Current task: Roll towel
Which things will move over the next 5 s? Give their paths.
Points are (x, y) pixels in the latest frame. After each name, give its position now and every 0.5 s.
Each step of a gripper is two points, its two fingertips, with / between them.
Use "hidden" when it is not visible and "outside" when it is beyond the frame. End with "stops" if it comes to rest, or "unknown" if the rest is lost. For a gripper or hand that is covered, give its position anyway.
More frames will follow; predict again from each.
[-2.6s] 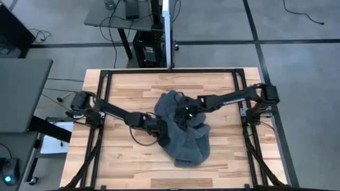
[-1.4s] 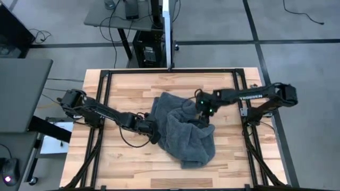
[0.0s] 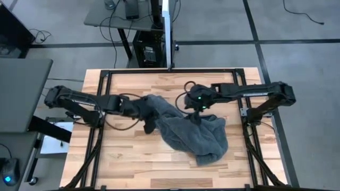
blue-grey towel: (190, 132) (189, 132) (189, 133) (189, 133) (188, 133) (188, 133) (179, 114) (172, 90) (169, 86) (170, 111) (171, 136)
robot's left gripper: (160, 116)/(160, 118) (154, 103)/(154, 109) (157, 96)/(157, 105) (155, 107)/(155, 108) (152, 106)/(152, 106) (149, 106)/(149, 107) (138, 94)/(138, 94) (132, 68)/(132, 68) (130, 90)/(130, 90) (136, 136)/(136, 136) (123, 152)/(125, 155)
robot's right gripper: (184, 119)/(185, 109) (194, 119)/(197, 110) (192, 123)/(196, 114) (193, 123)/(196, 114) (193, 128)/(192, 119) (199, 132)/(199, 129) (212, 103)/(212, 103) (217, 68)/(217, 68) (212, 94)/(212, 94) (210, 139)/(210, 139) (214, 168)/(216, 163)

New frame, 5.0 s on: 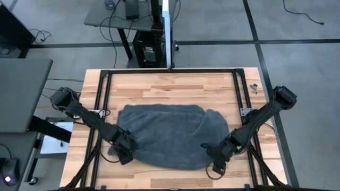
robot's left gripper: (123, 152)/(125, 155) (135, 133)/(137, 136) (123, 156)/(126, 160) (121, 149)/(123, 154) (141, 110)/(145, 114) (137, 115)/(140, 119) (141, 109)/(144, 113) (141, 112)/(144, 115) (142, 112)/(145, 115) (143, 112)/(146, 115) (153, 105)/(156, 108)
robot's right gripper: (214, 168)/(216, 163) (208, 137)/(212, 130) (207, 134)/(209, 126) (204, 126)/(206, 118) (202, 118)/(207, 113) (209, 129)/(216, 125) (209, 127)/(215, 123) (210, 116)/(216, 110) (200, 117)/(204, 112) (207, 120)/(209, 116) (200, 134)/(201, 133)

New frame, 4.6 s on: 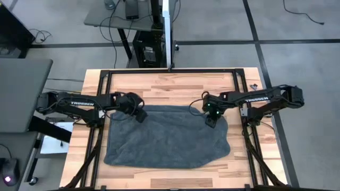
robot's left gripper: (144, 112)/(148, 115) (154, 103)/(157, 107) (168, 111)/(171, 115) (172, 111)/(174, 116) (168, 112)/(171, 117) (155, 122)/(158, 127) (159, 113)/(162, 118) (159, 109)/(161, 115) (157, 110)/(159, 115) (150, 98)/(153, 103) (157, 103)/(160, 108)
robot's right gripper: (207, 123)/(207, 121) (202, 139)/(203, 137) (202, 142)/(204, 137) (206, 116)/(211, 112) (201, 119)/(204, 113) (216, 109)/(221, 104) (211, 106)/(216, 101) (208, 118)/(212, 113) (211, 115)/(211, 115) (221, 105)/(221, 105) (215, 106)/(218, 104)

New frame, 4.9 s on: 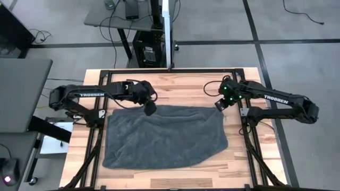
blue-grey towel: (165, 137) (165, 137) (165, 137) (165, 137) (165, 137) (165, 136) (165, 134) (165, 131) (164, 127) stops
robot's left gripper: (153, 99)/(156, 104) (164, 117)/(165, 122) (166, 119)/(168, 123) (168, 119)/(169, 125) (161, 117)/(163, 122) (162, 119)/(162, 125) (162, 126)/(162, 127) (154, 110)/(155, 111) (158, 104)/(159, 108) (143, 125)/(144, 130) (144, 122)/(144, 127)
robot's right gripper: (219, 106)/(220, 105) (203, 112)/(205, 107) (203, 123)/(205, 118) (204, 124)/(206, 118) (204, 124)/(206, 119) (203, 123)/(205, 117) (203, 123)/(205, 117) (203, 123)/(205, 117) (203, 117)/(206, 112) (209, 134)/(211, 129) (221, 141)/(226, 138)

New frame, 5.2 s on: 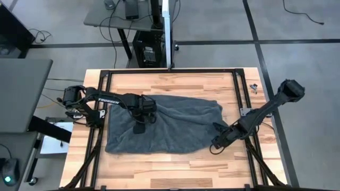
blue-grey towel: (164, 125) (168, 128) (173, 130) (174, 132) (174, 132) (174, 132) (173, 133) (173, 133) (174, 132) stops
robot's left gripper: (144, 123)/(143, 127) (140, 124)/(141, 128) (132, 122)/(133, 127) (132, 122)/(133, 127) (139, 116)/(140, 121) (141, 106)/(143, 110) (141, 106)/(142, 110) (141, 106)/(142, 111) (141, 106)/(142, 111) (141, 106)/(142, 110) (134, 111)/(136, 115)
robot's right gripper: (215, 143)/(220, 140) (209, 148)/(210, 146) (228, 159)/(228, 159) (237, 161)/(237, 160) (240, 169)/(241, 170) (202, 119)/(204, 115) (205, 126)/(207, 120) (205, 124)/(206, 122) (210, 115)/(210, 115) (212, 111)/(213, 111) (208, 106)/(212, 103)

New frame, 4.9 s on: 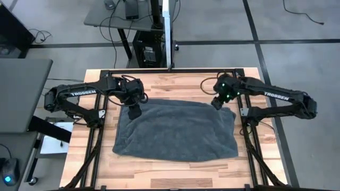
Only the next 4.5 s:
blue-grey towel: (175, 131) (175, 131) (175, 131) (179, 124) (182, 119) (182, 119) (182, 119) (182, 119) (182, 121) (182, 123)
robot's left gripper: (138, 107)/(140, 111) (124, 134)/(127, 138) (118, 147)/(122, 150) (117, 157)/(121, 159) (123, 133)/(128, 134) (129, 136)/(133, 137) (127, 150)/(131, 151) (126, 116)/(130, 118) (134, 104)/(138, 106) (135, 103)/(139, 104)
robot's right gripper: (211, 104)/(214, 101) (190, 111)/(192, 106) (179, 113)/(182, 109) (185, 101)/(189, 97) (161, 101)/(164, 97) (151, 103)/(155, 100) (151, 103)/(155, 100) (153, 110)/(155, 105) (150, 137)/(152, 131) (155, 150)/(156, 143)

